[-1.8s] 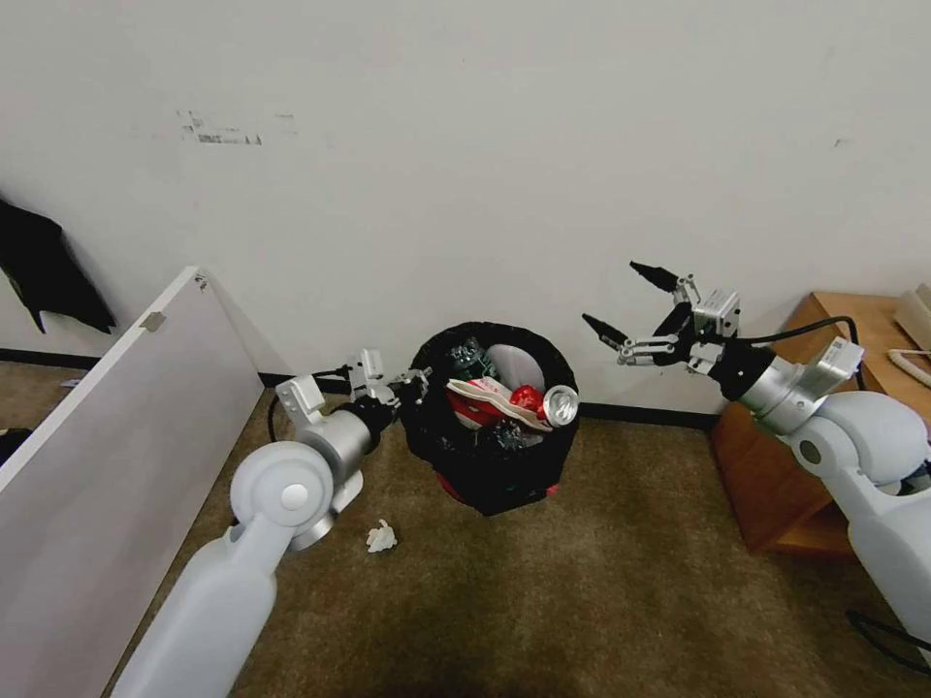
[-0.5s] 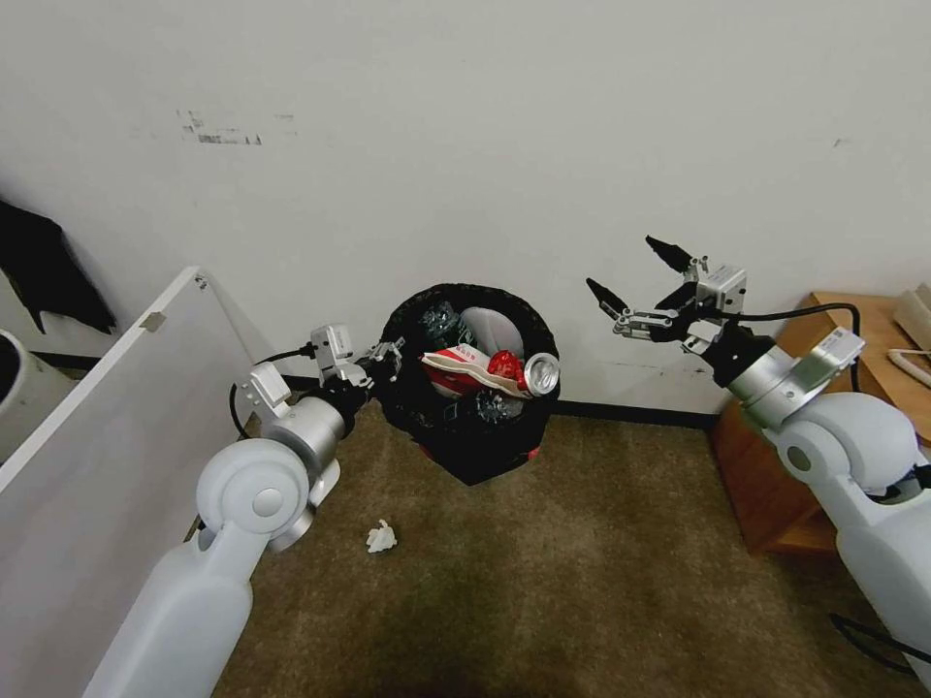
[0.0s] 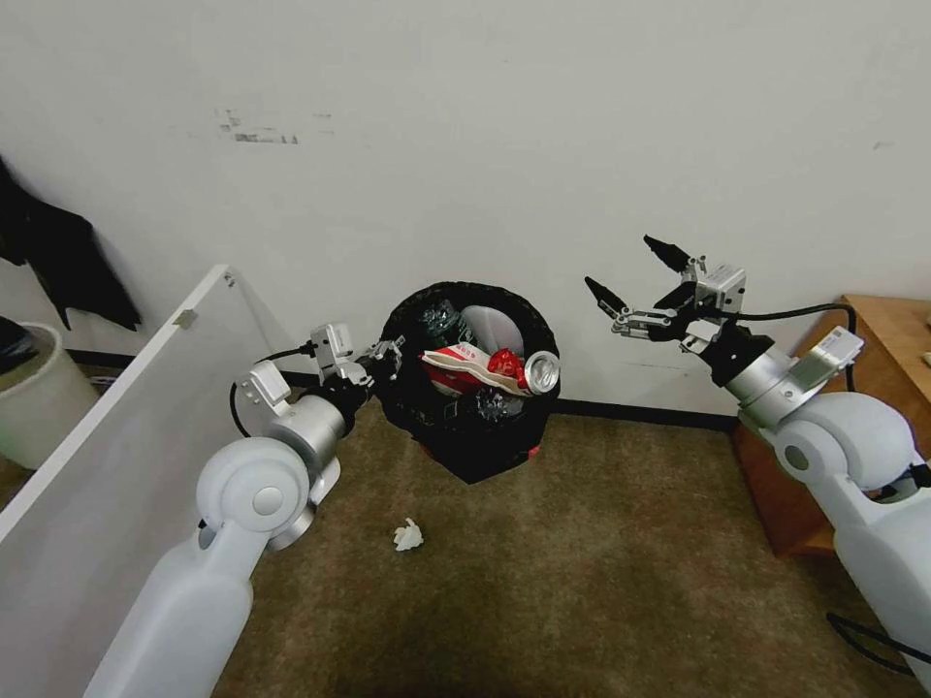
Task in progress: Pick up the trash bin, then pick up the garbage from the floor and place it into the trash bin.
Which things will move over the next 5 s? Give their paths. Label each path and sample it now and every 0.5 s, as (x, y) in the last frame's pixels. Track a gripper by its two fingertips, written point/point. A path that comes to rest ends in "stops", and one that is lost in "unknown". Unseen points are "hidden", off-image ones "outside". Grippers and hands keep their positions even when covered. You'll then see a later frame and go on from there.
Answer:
crumpled white paper: (409, 537) (414, 537) (432, 536) (467, 535) (483, 535) stops
robot's right gripper: (650, 241)/(592, 281) (645, 245)/(587, 288) (646, 243)/(589, 286) (645, 243)/(588, 286) (646, 243)/(589, 285) (657, 251)/(598, 285) (669, 295)/(610, 323) (648, 366)/(598, 395) (607, 426)/(568, 461) (575, 479)/(548, 521) (540, 512)/(522, 560)

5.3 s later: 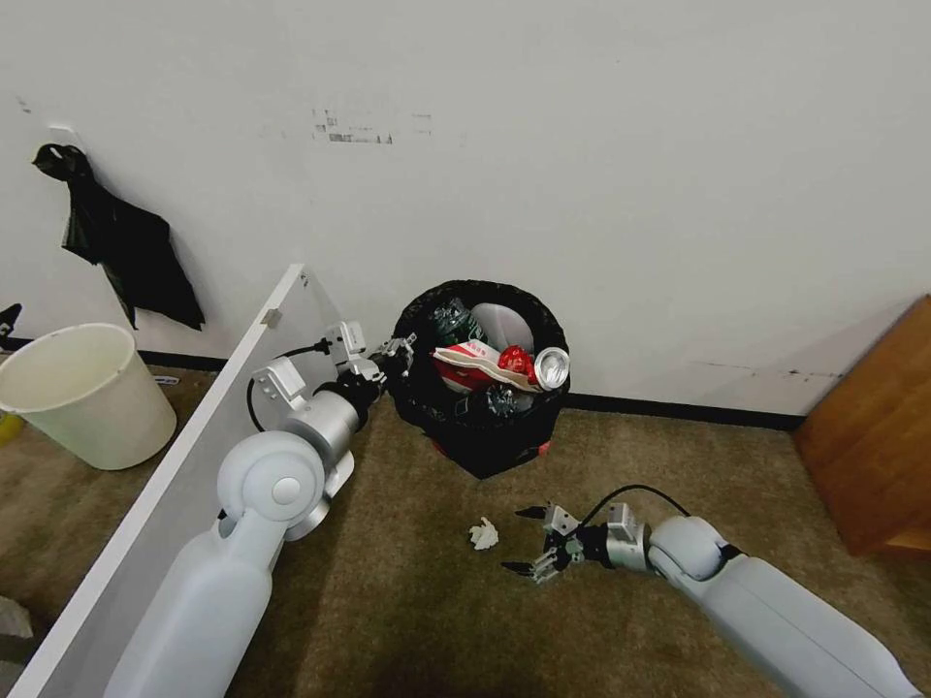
robot's right gripper: (521, 514)/(506, 564) (518, 513)/(504, 561) (525, 505)/(509, 549) (516, 496)/(498, 539) (492, 505)/(474, 548) (493, 510)/(475, 553) (495, 509)/(476, 550) (492, 512)/(474, 554) (484, 515)/(467, 553) (482, 528)/(476, 542) (490, 520)/(490, 520)

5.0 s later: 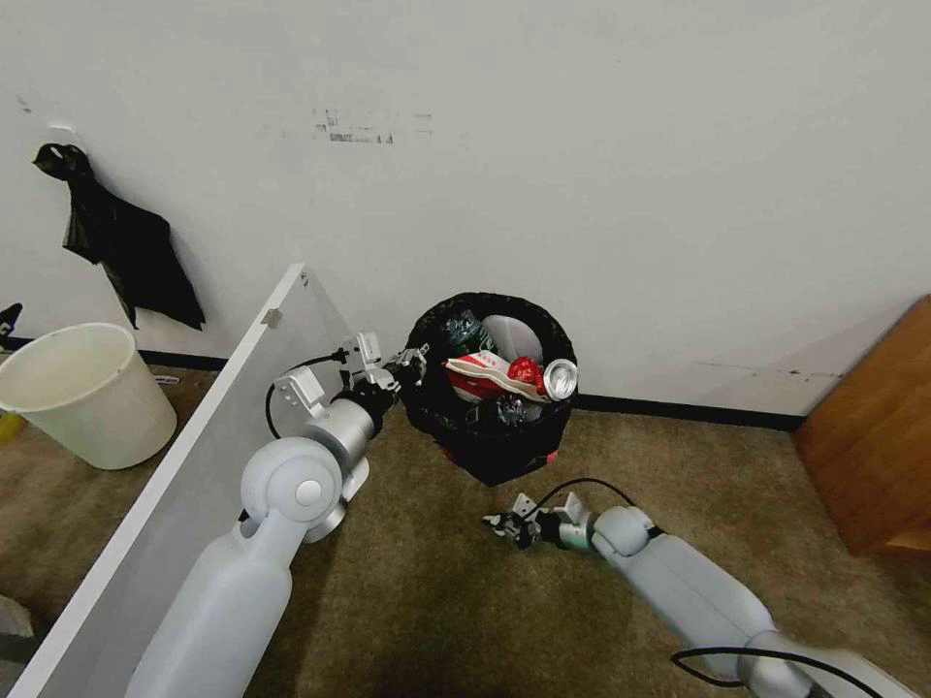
trash bin with black liner: (492, 385) (493, 385) (492, 384) (489, 383) (490, 386) (491, 389) (510, 400) (531, 405) stops
crumpled white paper: (495, 521) (529, 496) (577, 463) (604, 418) (610, 365) (617, 312) (597, 303) (577, 320) (569, 328) (563, 336) (551, 373)
robot's left gripper: (428, 340)/(430, 340) (430, 339)/(432, 338) (431, 338)/(433, 337) (424, 337)/(426, 337) (423, 337)/(425, 337) (427, 343)/(429, 342) (451, 355)/(453, 354) (473, 356)/(475, 356) stops
robot's right gripper: (490, 520)/(490, 520) (521, 493)/(521, 493) (573, 464)/(573, 464) (594, 411)/(593, 411) (603, 337)/(603, 338) (604, 297)/(604, 297) (579, 293)/(579, 294) (557, 315)/(556, 315) (552, 325)/(551, 326) (558, 308)/(544, 331) (574, 291)/(538, 347)

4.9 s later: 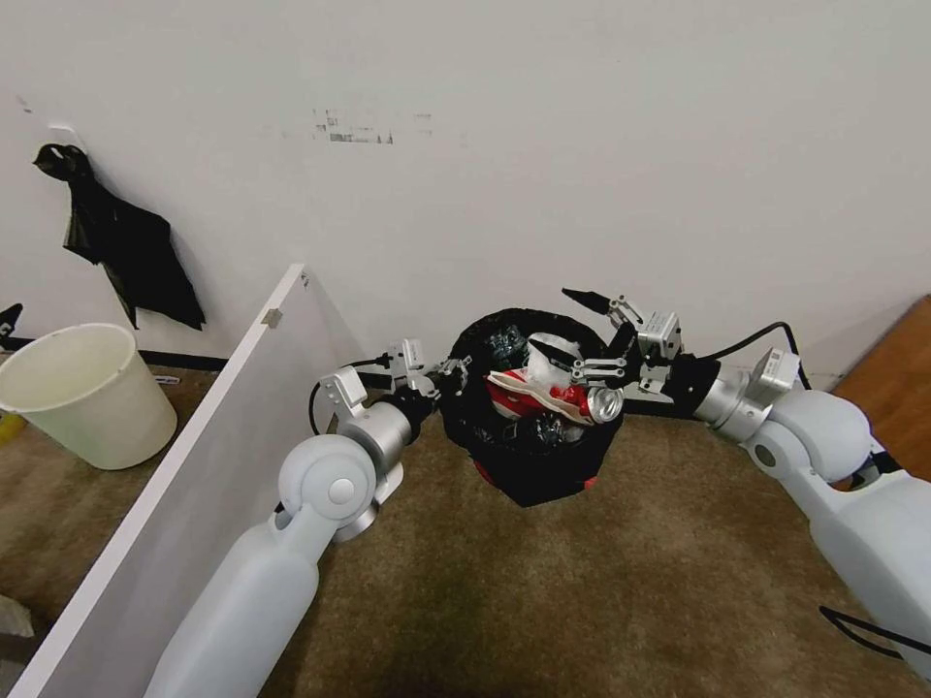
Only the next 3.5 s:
trash bin with black liner: (532, 403) (530, 404) (526, 403) (522, 403) (509, 404) (498, 403) (489, 402) (480, 400)
crumpled white paper: (550, 369) (550, 383) (536, 381) (532, 381) (519, 381) (508, 381) (500, 380) (492, 380)
robot's left gripper: (472, 353)/(474, 353) (470, 355)/(471, 354) (465, 353)/(467, 353) (461, 353)/(463, 353) (448, 355)/(450, 354) (435, 355)/(436, 354) (424, 353)/(426, 352) (419, 352)/(421, 352)
robot's right gripper: (570, 294)/(538, 344) (583, 279)/(542, 338) (642, 217)/(588, 273) (702, 169)/(637, 221) (700, 207)/(632, 238) (701, 253)/(634, 276) (709, 280)/(641, 299) (718, 321)/(651, 337)

